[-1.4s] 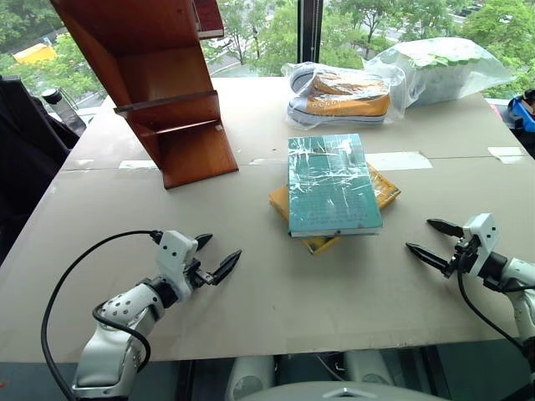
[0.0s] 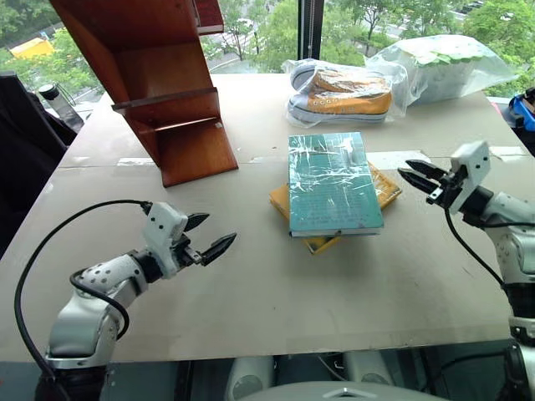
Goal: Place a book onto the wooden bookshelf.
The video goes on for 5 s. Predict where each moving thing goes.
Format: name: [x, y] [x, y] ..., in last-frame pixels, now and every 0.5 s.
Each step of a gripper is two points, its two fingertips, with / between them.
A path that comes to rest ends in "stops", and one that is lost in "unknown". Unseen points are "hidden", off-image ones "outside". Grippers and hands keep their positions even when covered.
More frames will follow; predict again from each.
teal hardcover book: [330, 181] [330, 181] [330, 181] [330, 181] [329, 182] [320, 186] [312, 190] [306, 195] [308, 196] [309, 197] [309, 192]
left gripper: [210, 215]/[237, 233] [218, 200]/[242, 227] [221, 195]/[244, 223] [223, 193]/[246, 220] [218, 201]/[242, 227] [222, 207]/[242, 238] [226, 213]/[242, 249] [237, 220]/[252, 246] [257, 230]/[269, 238] [276, 240]/[286, 229] [289, 224]/[294, 214]
right gripper: [397, 169]/[405, 161] [391, 136]/[394, 133] [398, 142]/[402, 139] [390, 143]/[393, 141] [360, 155]/[362, 152] [352, 160]/[353, 156] [344, 165]/[344, 160] [356, 192]/[359, 179] [389, 230]/[396, 202] [421, 268]/[432, 226] [419, 267]/[434, 222]

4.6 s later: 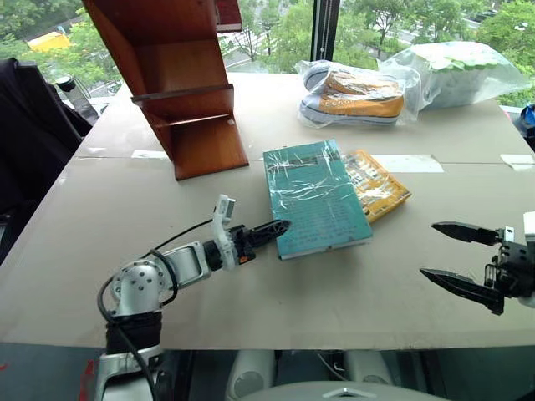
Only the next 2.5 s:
teal hardcover book: [313, 197] [308, 191] [299, 40] [248, 37] [212, 58] [184, 74]
left gripper: [283, 233]/[291, 222] [290, 221]/[295, 211] [249, 54]/[269, 75] [204, 34]/[223, 56] [184, 49]/[197, 71] [152, 47]/[171, 87]
right gripper: [419, 269]/[431, 226] [420, 267]/[435, 221] [420, 185]/[433, 148] [401, 161]/[417, 128] [392, 148]/[409, 117] [387, 140]/[405, 109]

